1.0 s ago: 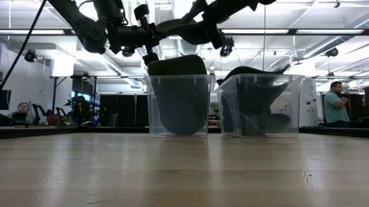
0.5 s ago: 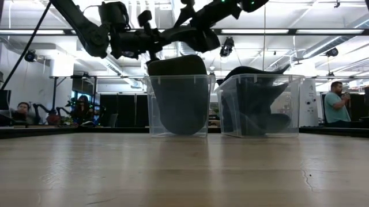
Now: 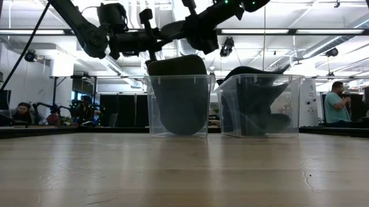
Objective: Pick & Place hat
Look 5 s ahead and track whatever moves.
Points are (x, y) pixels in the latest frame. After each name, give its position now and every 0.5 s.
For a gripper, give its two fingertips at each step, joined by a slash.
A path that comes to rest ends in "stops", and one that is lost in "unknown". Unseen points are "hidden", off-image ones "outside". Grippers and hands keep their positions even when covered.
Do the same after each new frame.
dark green cap: (193, 36) (196, 46) (196, 51) (193, 54) (191, 57) (186, 66) (181, 72) (179, 76) (174, 81) (162, 78) (146, 82)
dark green cap: (180, 94) (180, 94) (179, 94) (178, 94) (178, 94) (179, 94) (179, 94) (177, 94) (170, 95) (159, 95) (141, 94)
clear plastic bin: (179, 106) (179, 106) (178, 106) (177, 105) (176, 105) (178, 105) (178, 105) (176, 105) (169, 105) (159, 106) (143, 103)
robot's left gripper: (173, 38)/(173, 37) (176, 37)/(174, 26) (137, 17)/(133, 3) (150, 37)/(150, 25) (170, 69)/(173, 60) (164, 78)/(168, 71) (163, 61)/(166, 53) (166, 84)/(170, 77) (165, 62)/(168, 54) (157, 73)/(161, 66) (160, 74)/(164, 67)
robot's right gripper: (178, 39)/(179, 40) (182, 42)/(182, 42) (195, 37)/(195, 37) (200, 37)/(201, 38) (186, 42)/(189, 47) (195, 42)/(200, 48) (183, 53)/(187, 57) (193, 40)/(201, 48) (206, 67)/(214, 73) (186, 69)/(191, 74) (172, 81)/(177, 86)

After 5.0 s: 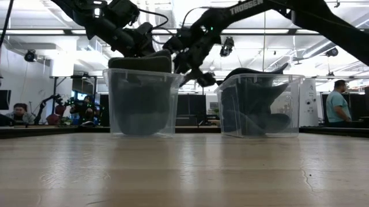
robot's left gripper: (160, 74)/(164, 67) (156, 72)/(161, 65) (108, 78)/(116, 73) (109, 90)/(118, 85) (122, 67)/(130, 60) (107, 72)/(116, 67) (128, 32)/(128, 21) (94, 20)/(94, 6) (85, 28)/(74, 11) (87, 57)/(78, 41) (67, 40)/(51, 19)
robot's right gripper: (172, 81)/(177, 86) (181, 67)/(186, 71) (165, 73)/(169, 78) (159, 75)/(162, 79) (161, 83)/(163, 86) (159, 65)/(160, 68) (183, 14)/(183, 20) (222, 14)/(223, 21) (244, 0)/(242, 9) (261, 41)/(259, 49) (264, 55)/(262, 62)

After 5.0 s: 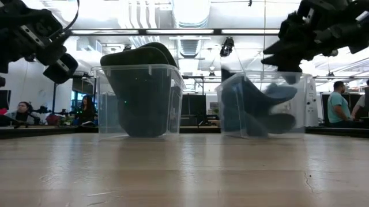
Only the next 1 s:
robot's left gripper: (67, 40)/(51, 19) (67, 40)/(50, 19) (96, 63)/(91, 53)
robot's right gripper: (264, 55)/(262, 62) (261, 45)/(259, 53) (261, 44)/(259, 52)

